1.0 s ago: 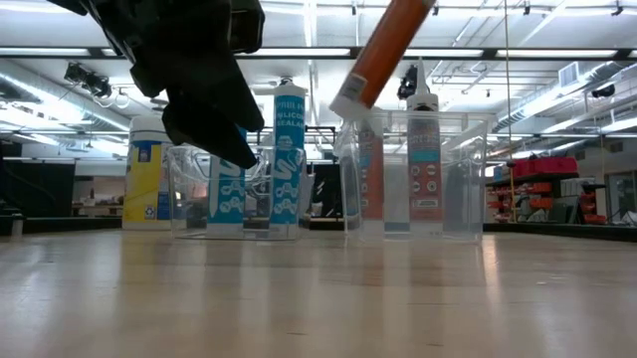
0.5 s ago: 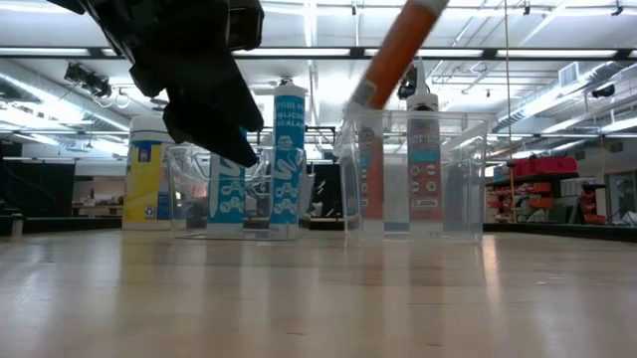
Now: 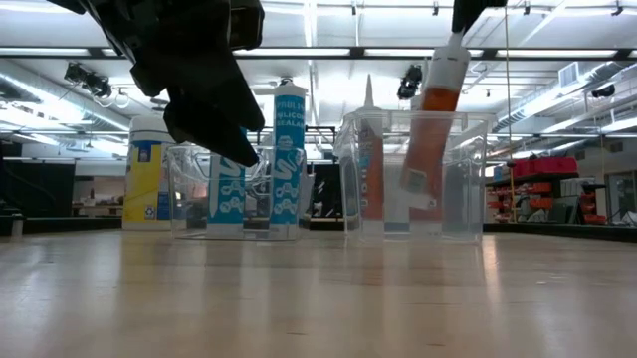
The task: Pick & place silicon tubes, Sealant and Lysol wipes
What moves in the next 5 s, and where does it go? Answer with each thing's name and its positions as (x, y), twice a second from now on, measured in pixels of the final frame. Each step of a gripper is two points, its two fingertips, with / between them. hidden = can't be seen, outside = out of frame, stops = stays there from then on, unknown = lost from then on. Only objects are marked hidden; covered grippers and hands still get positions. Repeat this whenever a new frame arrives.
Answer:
orange and white sealant tube: (435, 120) (434, 131) (433, 142) (431, 148) (427, 148) (423, 148) stops
robot's left gripper: (257, 163)/(262, 129) (258, 162)/(263, 128) (258, 163)/(263, 128) (258, 163)/(263, 128) (258, 162)/(263, 128) (277, 145)/(286, 122) (312, 26)/(313, 23) outside outside (215, 51)/(215, 51) (193, 54)/(192, 54)
robot's right gripper: (456, 30)/(457, 31) (447, 55)/(448, 56) (442, 63)/(444, 66) (440, 67)/(442, 71) (422, 34)/(426, 43) outside outside outside outside outside (604, 7)/(604, 7)

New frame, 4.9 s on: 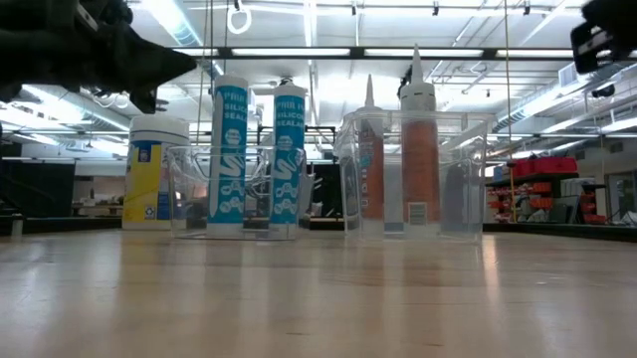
robot's left gripper: (197, 61)/(197, 61) (192, 62)/(192, 62) (199, 85)/(199, 85) (187, 81)/(187, 81) (162, 61)/(162, 61) (148, 57)/(148, 57) stops
robot's right gripper: outside (586, 31)/(586, 31) (543, 80)/(543, 80) (538, 91)/(538, 91) (538, 93)/(538, 93) (525, 99)/(524, 99) (517, 108)/(515, 110) (516, 116)/(514, 117) stops

